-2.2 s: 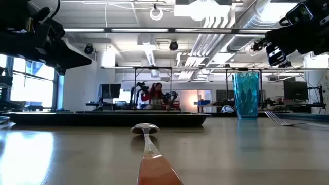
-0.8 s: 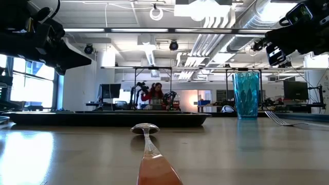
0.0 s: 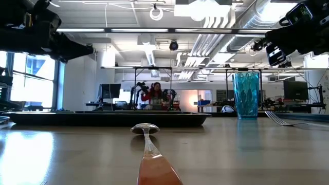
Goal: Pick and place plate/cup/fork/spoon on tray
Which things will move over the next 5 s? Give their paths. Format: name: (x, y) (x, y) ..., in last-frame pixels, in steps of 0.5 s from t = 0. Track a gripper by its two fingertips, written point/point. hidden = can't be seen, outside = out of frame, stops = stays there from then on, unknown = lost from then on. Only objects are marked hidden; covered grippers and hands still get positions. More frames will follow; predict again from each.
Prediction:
blue plate: (3, 120) (3, 120) (3, 120) (3, 120) (3, 120) (3, 120) (3, 120) (3, 120) (3, 120) (5, 114) (8, 100)
robot's left gripper: (94, 50)/(94, 50) (94, 45)/(94, 45) (94, 49)/(94, 49) (92, 58)/(91, 54) (90, 66)/(89, 61) (70, 72)/(63, 66) (66, 55)/(56, 45) (6, 74)/outside outside outside outside
robot's right gripper: (267, 36)/(267, 36) (267, 36)/(267, 36) (285, 36)/(285, 36) (317, 28)/(317, 28) (283, 37)/(283, 38) (248, 50)/(248, 50) (230, 34)/(230, 34) (170, 22)/(172, 25) (155, 18)/(156, 21) (156, 27)/(158, 31) (156, 28)/(158, 31)

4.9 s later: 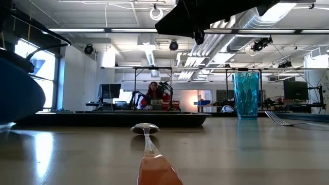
blue plate: (11, 94) (3, 114) (5, 120) (6, 121) (5, 120) (4, 118) (26, 108) (69, 96) (95, 103) (121, 109) (121, 112)
robot's left gripper: outside outside outside outside outside outside outside (95, 51)/(95, 51) (102, 76)/(102, 76) (105, 94)/(107, 93) (113, 81)/(115, 80)
robot's right gripper: (156, 27)/(158, 31) (157, 28)/(158, 32) (157, 28)/(158, 32) (156, 28)/(158, 32) (157, 29)/(158, 32) (157, 28)/(158, 32) (156, 26)/(158, 30) (156, 26)/(158, 30) (161, 41)/(163, 44) (162, 44)/(164, 48) (168, 41)/(170, 44)

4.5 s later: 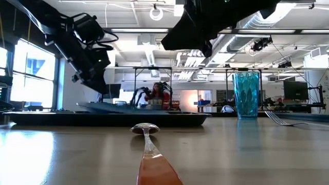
teal translucent cup: (246, 95) (246, 95) (246, 95) (246, 95) (246, 95) (246, 95) (246, 95) (246, 95) (246, 95) (246, 95) (238, 83)
robot's left gripper: (105, 94)/(107, 93) (113, 81)/(115, 80) (111, 54)/(110, 52) (104, 70)/(104, 70) (120, 57)/(121, 56) (153, 58)/(154, 57) (188, 56)/(190, 55) (195, 51)/(197, 50) (195, 50)/(198, 49) (195, 59)/(201, 59) (193, 58)/(199, 58)
robot's right gripper: (162, 44)/(164, 48) (168, 41)/(170, 44) (190, 54)/(193, 56) (195, 99)/(202, 100) (194, 71)/(200, 73) (215, 62)/(222, 65) (239, 48)/(246, 50) (264, 57)/(272, 55) (254, 67)/(263, 67) (251, 77)/(260, 76) (253, 82)/(254, 82)

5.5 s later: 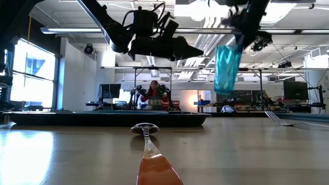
teal translucent cup: (227, 69) (217, 65) (207, 60) (202, 58) (191, 59) (145, 73) (107, 83) (97, 92) (100, 93) (104, 92) (103, 92)
robot's left gripper: (199, 55)/(204, 54) (202, 48)/(212, 46) (200, 51)/(211, 50) (198, 52)/(209, 51) (191, 56)/(203, 53) (138, 65)/(151, 65) (95, 82)/(111, 83) (89, 85)/(106, 87) (94, 87)/(110, 88) (96, 86)/(109, 91) (89, 85)/(102, 92)
robot's right gripper: (237, 55)/(237, 55) (221, 43)/(221, 43) (212, 48)/(212, 48) (209, 46)/(211, 47) (213, 29)/(216, 31) (213, 31)/(216, 33) (206, 41)/(209, 44) (207, 43)/(209, 45) (208, 45)/(211, 47) (161, 44)/(163, 47) (135, 66)/(138, 68)

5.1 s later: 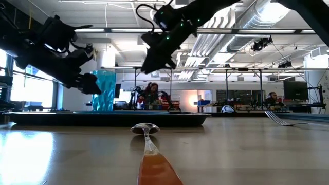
robot's left gripper: (87, 87)/(101, 93) (81, 91)/(96, 96) (80, 85)/(95, 91) (83, 80)/(94, 85) (92, 71)/(95, 73) (96, 44)/(95, 44) (114, 27)/(114, 27) (127, 46)/(127, 46) (129, 60)/(130, 60) stops
robot's right gripper: (142, 70)/(145, 73) (177, 66)/(181, 65) (205, 78)/(208, 78) (211, 75)/(214, 76) (218, 78)/(222, 81) (277, 93)/(284, 93) (294, 113)/(303, 108) (306, 135)/(317, 132) (288, 126)/(290, 126) (288, 123)/(291, 123) (304, 135)/(307, 136)

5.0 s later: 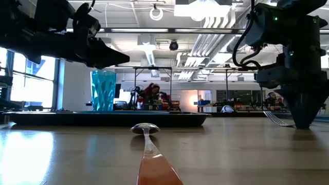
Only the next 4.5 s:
blue plate: (121, 114) (121, 114) (121, 114) (124, 114) (130, 114) (128, 114) (124, 114) (120, 114) stops
metal fork: (298, 123) (272, 102) (220, 104) (187, 108) (186, 113) (183, 114) (179, 114) (175, 113) stops
black tray: (107, 119) (107, 119) (107, 119) (112, 119) (118, 119) (115, 119) (109, 119) stops
robot's left gripper: (130, 60)/(130, 59) (130, 62)/(130, 61) (129, 65)/(129, 64) (128, 69)/(128, 69) (128, 72)/(127, 72) (129, 64)/(129, 64) (130, 62)/(129, 62) (130, 62)/(129, 62) (142, 47)/(141, 46) (137, 39)/(134, 35)
robot's right gripper: (304, 135)/(307, 136) (253, 103)/(254, 103) (192, 89)/(192, 90) (182, 113)/(183, 113) (184, 112)/(188, 115) (187, 114)/(189, 115) (177, 120)/(177, 120) (165, 112)/(165, 112) (183, 65)/(183, 65) (172, 58)/(172, 58)

